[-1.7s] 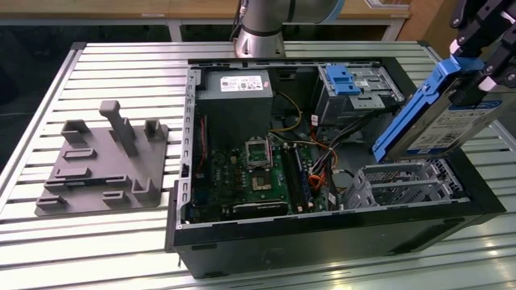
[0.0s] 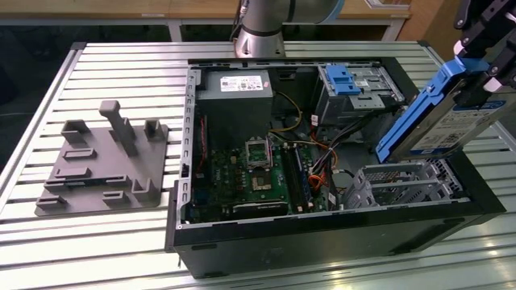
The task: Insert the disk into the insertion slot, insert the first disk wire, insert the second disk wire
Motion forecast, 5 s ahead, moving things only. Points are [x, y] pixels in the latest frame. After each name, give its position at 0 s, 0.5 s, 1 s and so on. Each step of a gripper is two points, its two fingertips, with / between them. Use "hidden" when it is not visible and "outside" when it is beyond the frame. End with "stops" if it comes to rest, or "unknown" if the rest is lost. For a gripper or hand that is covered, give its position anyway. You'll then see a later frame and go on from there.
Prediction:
hard disk in blue caddy: [453, 113] [452, 114] [451, 116] [450, 118] [448, 119] [447, 121] [446, 123] [445, 124] [445, 126] [443, 128] [441, 130]
gripper: [447, 81]/[462, 100] [446, 82]/[461, 101] [445, 85]/[459, 104] [443, 88]/[457, 107] [441, 90]/[455, 109] [439, 92]/[453, 111] [439, 94]/[452, 113] [439, 96]/[452, 114] [437, 98]/[451, 116] [436, 100]/[449, 119] [434, 103]/[447, 121]

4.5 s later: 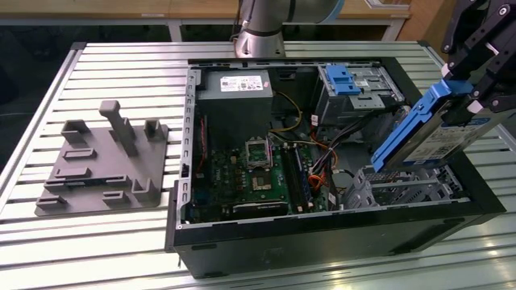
hard disk in blue caddy: [443, 128] [441, 130] [439, 132] [437, 134] [435, 135] [434, 137] [432, 138] [431, 140] [430, 142] [429, 144] [427, 145]
gripper: [436, 100]/[449, 119] [434, 103]/[447, 121] [432, 105]/[444, 124] [430, 108]/[442, 126] [429, 110]/[441, 128] [428, 111]/[440, 129] [427, 113]/[439, 131] [426, 115]/[437, 133] [424, 117]/[436, 135] [422, 119]/[434, 137] [420, 122]/[432, 140]

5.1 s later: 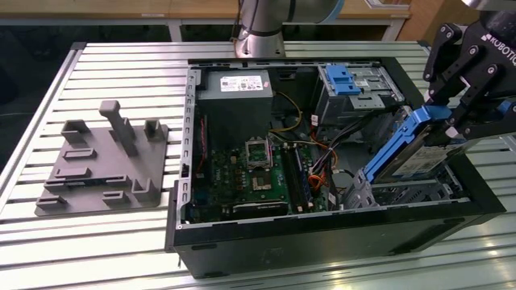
hard disk in blue caddy: [427, 146] [424, 148] [421, 151] [418, 155] [412, 163] [391, 186] [383, 195] stops
gripper: [420, 122]/[431, 140] [418, 125]/[429, 143] [415, 128]/[426, 146] [412, 132]/[423, 150] [410, 137]/[420, 155] [408, 132]/[423, 160] [406, 129]/[426, 163] [406, 128]/[425, 162] [406, 127]/[425, 161] [406, 127]/[425, 161] [408, 132]/[429, 165]

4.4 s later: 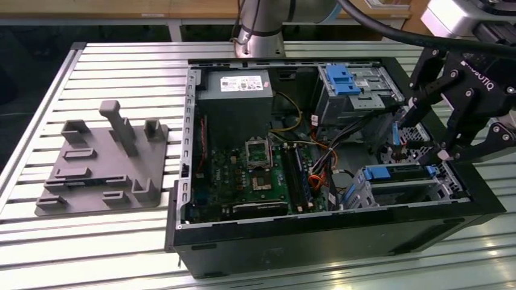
gripper: [406, 127]/[425, 161] [407, 130]/[427, 164] [410, 137]/[434, 170] [415, 145]/[442, 176] [420, 151]/[450, 181] [418, 147]/[449, 174] [411, 135]/[438, 159] [410, 130]/[437, 151] [420, 130]/[446, 150] [425, 128]/[451, 147] [418, 121]/[441, 138]

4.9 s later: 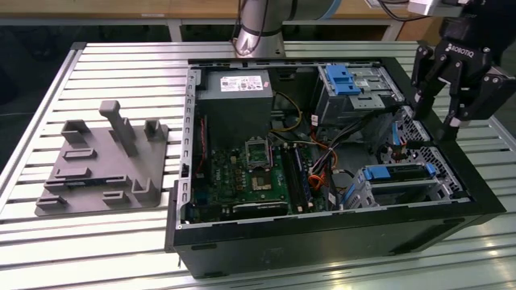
gripper: [419, 122]/[443, 140] [412, 119]/[434, 136] [412, 122]/[434, 138] [413, 125]/[435, 141] [411, 128]/[431, 143] [411, 132]/[431, 147] [412, 134]/[426, 145] [410, 133]/[424, 143] [412, 135]/[423, 142] stops

